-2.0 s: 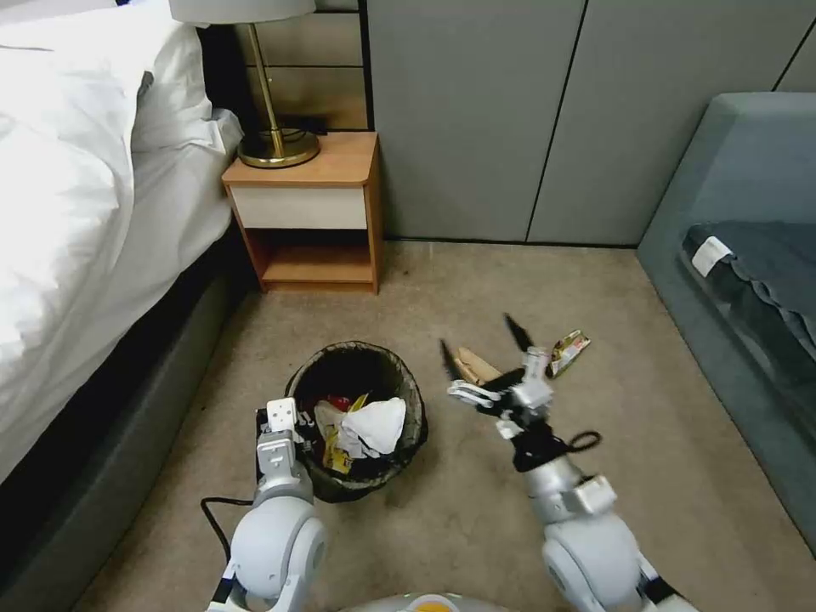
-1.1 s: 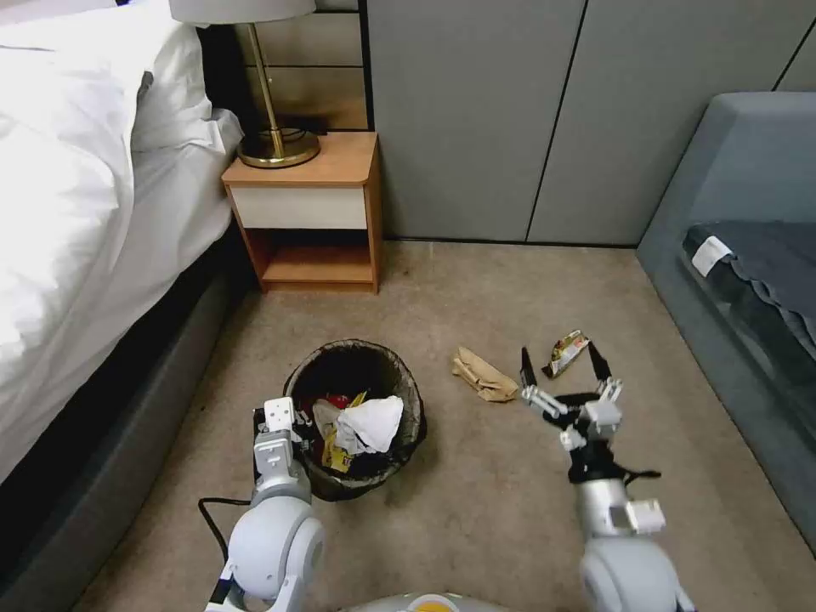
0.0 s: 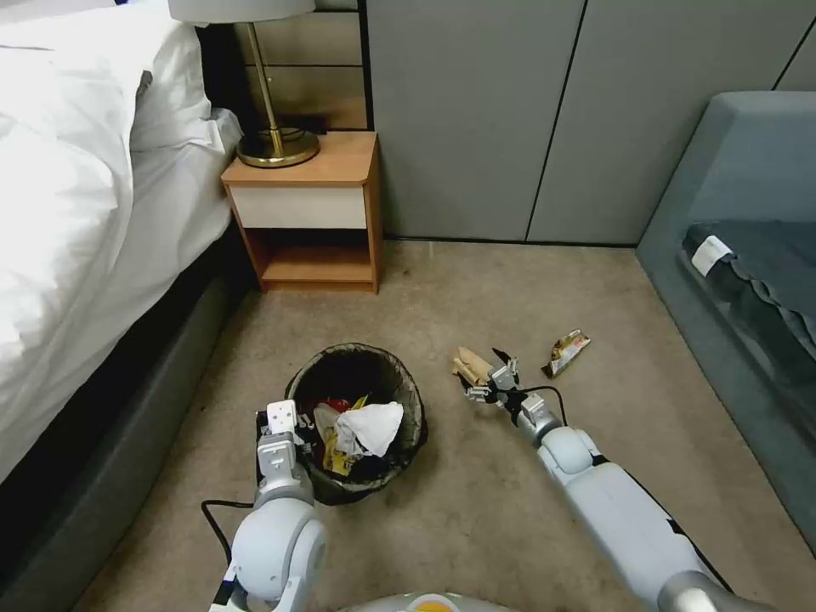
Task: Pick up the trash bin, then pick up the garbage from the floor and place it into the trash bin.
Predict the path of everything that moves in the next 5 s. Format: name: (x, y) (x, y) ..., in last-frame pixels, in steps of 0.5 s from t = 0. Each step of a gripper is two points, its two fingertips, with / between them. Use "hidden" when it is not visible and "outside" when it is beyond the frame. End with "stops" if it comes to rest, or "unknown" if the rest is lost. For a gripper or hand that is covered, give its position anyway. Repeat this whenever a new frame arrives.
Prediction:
crumpled brown paper bag: (485, 375) (485, 375) (485, 374) (486, 374) (487, 374) (486, 348) (434, 313) (347, 351) (344, 388) (352, 405) (341, 431)
robot's right gripper: (492, 350)/(459, 373) (489, 347)/(459, 370) (491, 363)/(460, 383) (490, 378)/(471, 388) (485, 380)/(484, 380) (484, 367)/(484, 367) (426, 292)/(426, 292) (336, 401)/(336, 401) (351, 415)/(351, 415) (367, 396)/(347, 418) (379, 390)/(339, 436)

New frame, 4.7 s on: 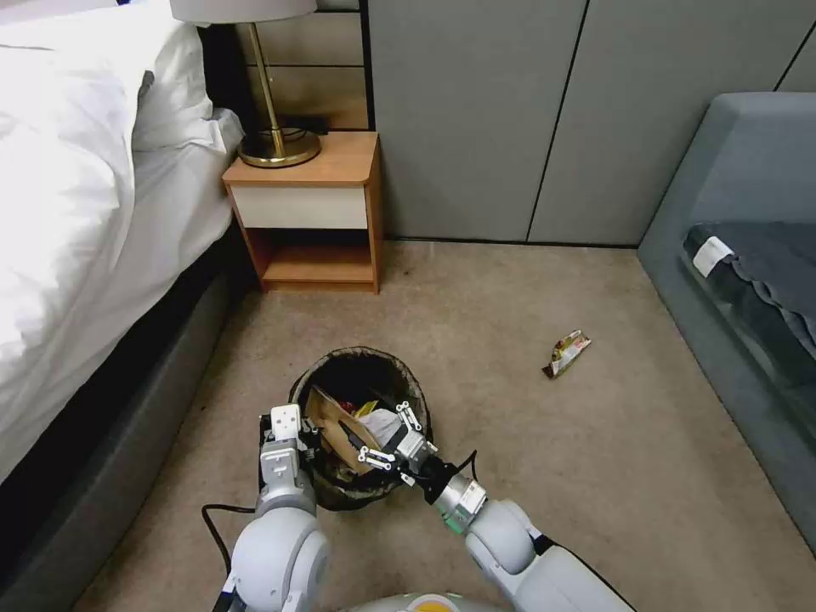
black lined trash bin: (360, 428) (357, 428) (354, 427) (353, 423) (353, 418) (354, 414) stops
crumpled brown paper bag: (342, 431) (340, 430) (339, 429) (339, 425) (339, 419) stops
foil snack wrapper: (566, 353) (566, 353) (566, 353) (566, 353) (563, 352) (545, 348) (533, 351) (541, 382) (544, 395) stops
robot's right gripper: (372, 392)/(342, 426) (383, 371)/(337, 418) (551, 319)/(477, 333) (580, 363)/(508, 369) (580, 353)/(509, 358) (578, 349)/(508, 354) (579, 348)/(509, 353) (572, 345)/(502, 353) (568, 337)/(497, 347) (620, 293)/(550, 289) (575, 381)/(527, 371)

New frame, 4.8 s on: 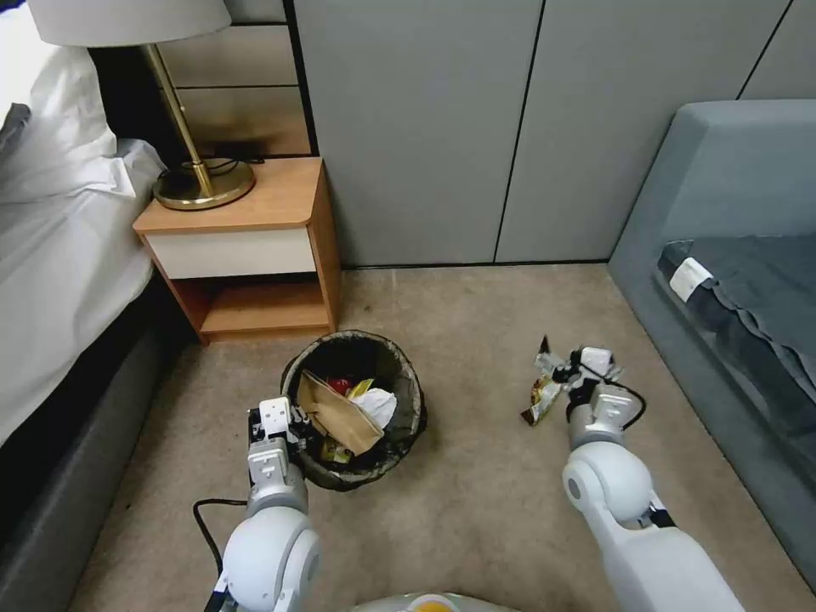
black lined trash bin: (353, 409) (353, 412) (352, 415) (352, 417) (352, 417) (354, 416) (357, 420) (361, 424) (363, 424) (361, 420) (358, 417)
crumpled brown paper bag: (339, 413) (339, 415) (338, 418) (338, 419) (338, 419) (340, 419) (343, 423) (347, 428) (348, 428) (347, 424) (345, 420)
foil snack wrapper: (544, 395) (544, 395) (544, 395) (542, 394) (536, 388) (538, 368) (499, 279) (373, 293) (335, 345) (342, 365) (338, 403)
robot's left gripper: (286, 390)/(286, 390) (286, 392)/(286, 392) (285, 397)/(285, 397) (285, 397)/(286, 397) (286, 396)/(286, 396) (287, 396)/(287, 396) (290, 401)/(290, 401) (297, 404)/(297, 404) (297, 403)/(297, 403) (293, 399)/(294, 399) (290, 396)/(290, 396)
robot's right gripper: (610, 337)/(552, 327) (554, 400)/(510, 391) (554, 403)/(513, 396) (555, 409)/(525, 404) (541, 402)/(533, 401) (539, 397)/(539, 397) (482, 285)/(482, 285) (340, 354)/(340, 354) (342, 386)/(342, 386) (360, 398)/(357, 401) (375, 393)/(349, 421)

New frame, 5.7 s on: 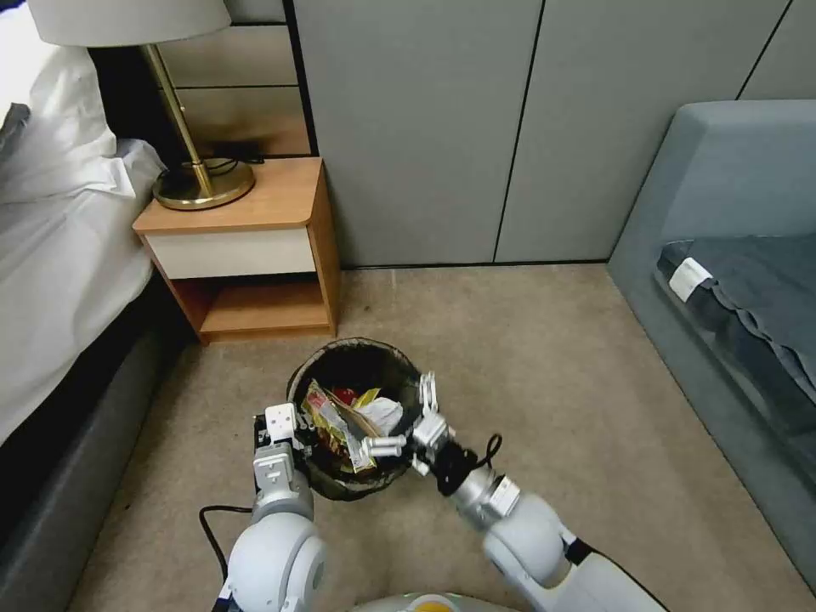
plastic bottle with green label: hidden hidden hidden hidden hidden (410, 390) (446, 394) (483, 397) (505, 399) stops
robot's right gripper: (390, 352)/(339, 402) (531, 288)/(460, 307) (556, 335)/(490, 345) (558, 326)/(492, 335) (559, 321)/(493, 330) (551, 321)/(486, 331) (547, 321)/(483, 331) (551, 316)/(487, 327) (560, 279)/(505, 298) (519, 307)/(489, 341) (491, 348)/(472, 383)

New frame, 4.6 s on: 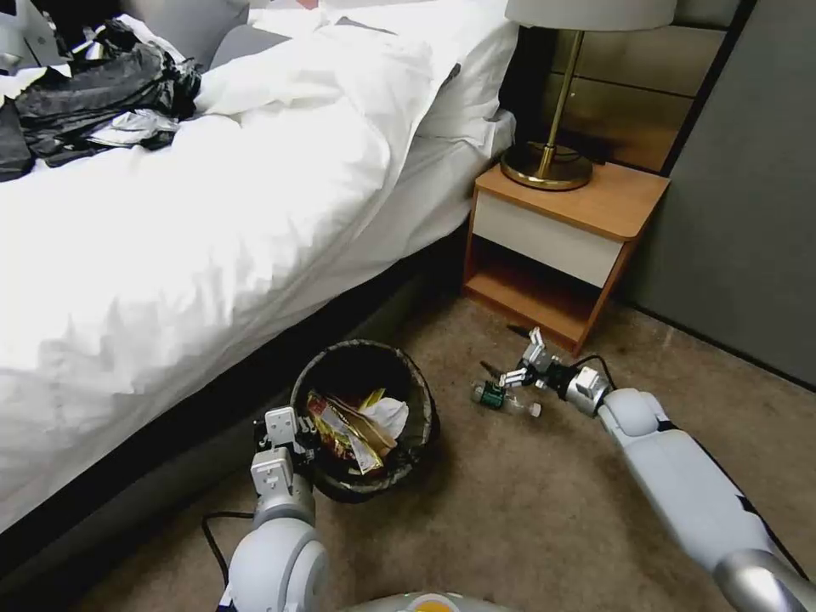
black lined trash bin: (365, 421) (365, 427) (362, 432) (358, 437) (359, 434) (361, 431) (364, 433) (369, 434) (377, 437) stops
crumpled brown paper bag: (356, 426) (356, 432) (352, 436) (349, 441) (350, 438) (352, 435) (355, 438) (359, 440) (365, 442) stops
foil snack wrapper: (345, 432) (345, 439) (342, 444) (339, 448) (340, 445) (342, 443) (345, 445) (348, 447) (354, 450) stops
plastic bottle with green label: (505, 399) (505, 399) (505, 399) (507, 394) (505, 390) (503, 375) (471, 337) (377, 394) (367, 412) (377, 417) (379, 424)
robot's left gripper: (294, 402)/(294, 402) (296, 409)/(296, 409) (292, 413)/(293, 413) (289, 419)/(289, 418) (291, 414)/(291, 414) (293, 413)/(294, 413) (298, 417)/(298, 417) (303, 418)/(303, 418) stops
robot's right gripper: (511, 319)/(485, 354) (488, 356)/(469, 390) (507, 372)/(485, 401) (519, 376)/(493, 400) (509, 384)/(496, 394) (507, 375)/(500, 380) (466, 301)/(455, 308) (361, 392)/(350, 407) (369, 419)/(359, 432) (386, 387)/(356, 425) (381, 371)/(339, 423)

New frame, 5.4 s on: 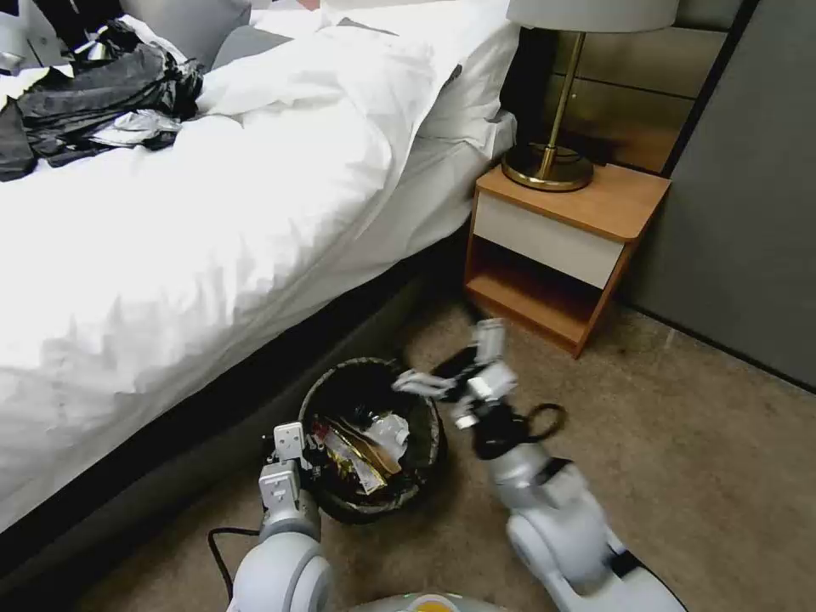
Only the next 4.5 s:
black lined trash bin: (371, 440) (368, 448) (365, 455) (362, 466) (362, 487) (363, 491) (363, 488) (364, 468) (365, 452) (365, 447)
crumpled brown paper bag: (360, 446) (355, 454) (351, 462) (348, 472) (349, 491) (351, 493) (351, 492) (351, 473) (352, 456) (352, 450)
foil snack wrapper: (349, 454) (344, 463) (339, 471) (335, 482) (335, 503) (337, 506) (338, 504) (339, 485) (339, 469) (340, 463)
plastic bottle with green label: (380, 430) (377, 437) (374, 444) (371, 454) (373, 473) (375, 477) (375, 476) (376, 459) (377, 444) (377, 440)
robot's left gripper: (302, 421)/(302, 421) (298, 422)/(298, 422) (292, 422)/(292, 421) (288, 447)/(288, 447) (286, 461)/(286, 461) (286, 460)/(286, 460) (287, 458)/(287, 458) (290, 445)/(290, 445) (291, 426)/(291, 426) (294, 421)/(294, 421)
robot's right gripper: (470, 288)/(400, 324) (542, 339)/(475, 356) (541, 338)/(476, 354) (539, 326)/(474, 342) (536, 322)/(470, 339) (528, 331)/(461, 350) (516, 341)/(448, 364) (518, 341)/(449, 364) (518, 336)/(450, 361) (521, 332)/(453, 355)

